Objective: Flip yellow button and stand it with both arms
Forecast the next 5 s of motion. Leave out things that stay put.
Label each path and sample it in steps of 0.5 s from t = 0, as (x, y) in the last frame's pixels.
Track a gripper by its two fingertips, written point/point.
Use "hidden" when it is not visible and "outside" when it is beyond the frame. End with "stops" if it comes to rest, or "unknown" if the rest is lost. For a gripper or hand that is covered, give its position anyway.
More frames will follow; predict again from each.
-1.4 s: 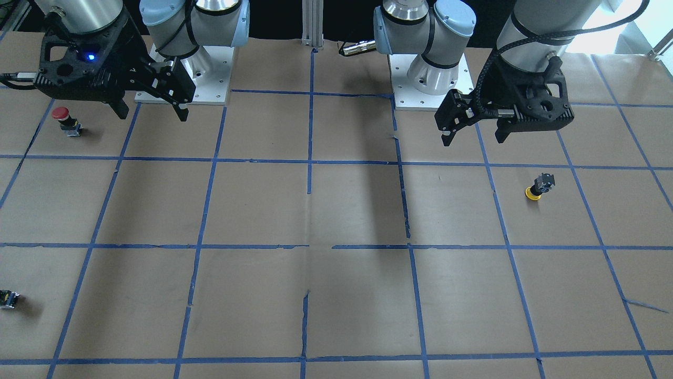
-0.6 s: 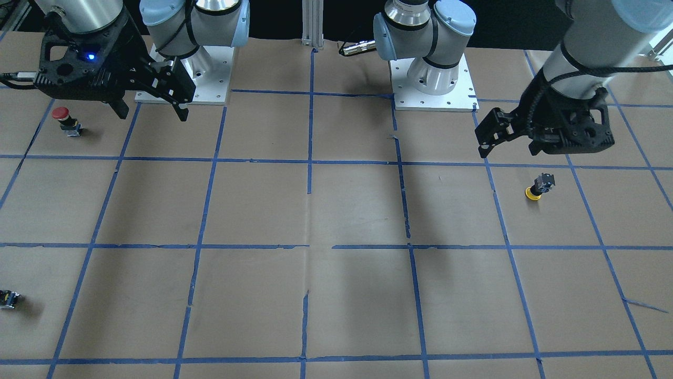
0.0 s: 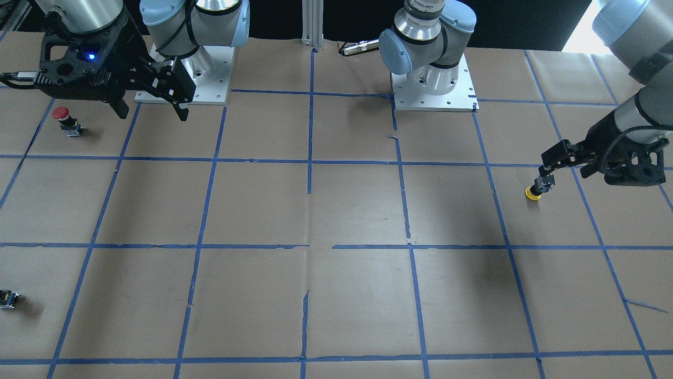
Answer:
yellow button: (540, 186) (540, 186) (540, 186) (540, 186) (530, 187) (521, 187) (467, 180) (404, 165) (362, 142) (327, 117) (311, 104)
robot's left gripper: (579, 172)/(540, 171) (569, 189)/(534, 182) (561, 191)/(527, 180) (558, 189)/(527, 181) (548, 187)/(533, 183) (536, 188)/(524, 185) (480, 178)/(470, 172) (414, 165)/(407, 156) (367, 148)/(364, 136) (330, 121)/(332, 106) (311, 100)/(314, 84)
robot's right gripper: (183, 117)/(129, 115) (183, 117)/(128, 115) (183, 117)/(128, 115) (182, 117)/(128, 115) (182, 117)/(127, 115) (181, 118)/(126, 116) (169, 120)/(122, 118) (156, 101)/(130, 101) (173, 62)/(169, 69) (207, 60)/(206, 64) (254, 79)/(247, 79)

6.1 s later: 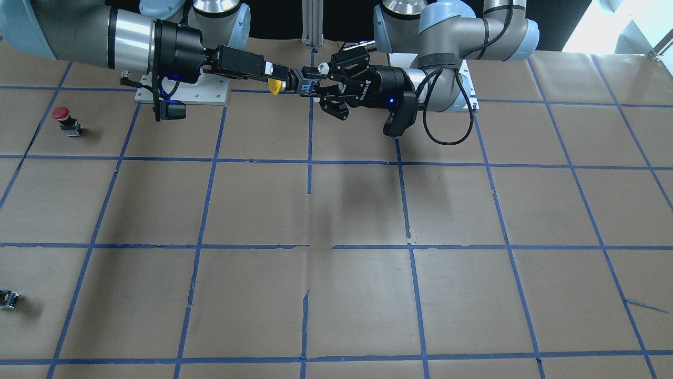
yellow button: (291, 82) (292, 81) (292, 81) (292, 80) (281, 83) (226, 103) (171, 122) (120, 139) (70, 155) (21, 171) (27, 178)
robot's left gripper: (298, 89)/(302, 73) (299, 88)/(303, 72) (299, 87)/(303, 71) (299, 87)/(303, 70) (300, 93)/(308, 62) (316, 108)/(327, 63) (352, 132)/(354, 95) (383, 155)/(366, 133) (449, 175)/(416, 168) (471, 163)/(430, 162) (483, 157)/(437, 154)
robot's right gripper: (286, 73)/(272, 75) (286, 76)/(274, 77) (286, 76)/(275, 78) (285, 76)/(278, 78) (284, 76)/(276, 78) (250, 94)/(239, 97) (188, 120)/(172, 122) (99, 135)/(83, 131) (46, 144)/(34, 133) (15, 173)/(10, 158) (6, 186)/(6, 170)

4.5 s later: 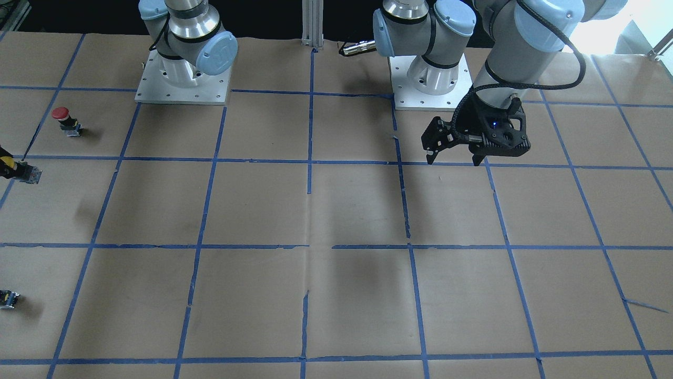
yellow button: (21, 171) (27, 178) (32, 186) (35, 188) (33, 182) (32, 185) (32, 193) (32, 199) stops
robot's left gripper: (471, 163)/(430, 162) (483, 157)/(437, 154) stops
robot's right gripper: (15, 172)/(10, 158) (6, 186)/(6, 170) (14, 192)/(20, 176) (29, 194)/(38, 178) (26, 189)/(36, 173) (22, 190)/(35, 176) (16, 201)/(32, 186) (11, 202)/(32, 181) outside/(16, 168) outside outside

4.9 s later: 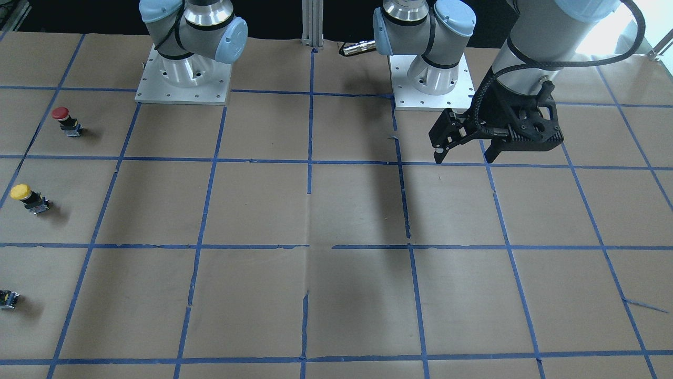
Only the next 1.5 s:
robot's right gripper: outside (89, 172)/(55, 143) (179, 158)/(128, 156) (174, 144)/(114, 147)

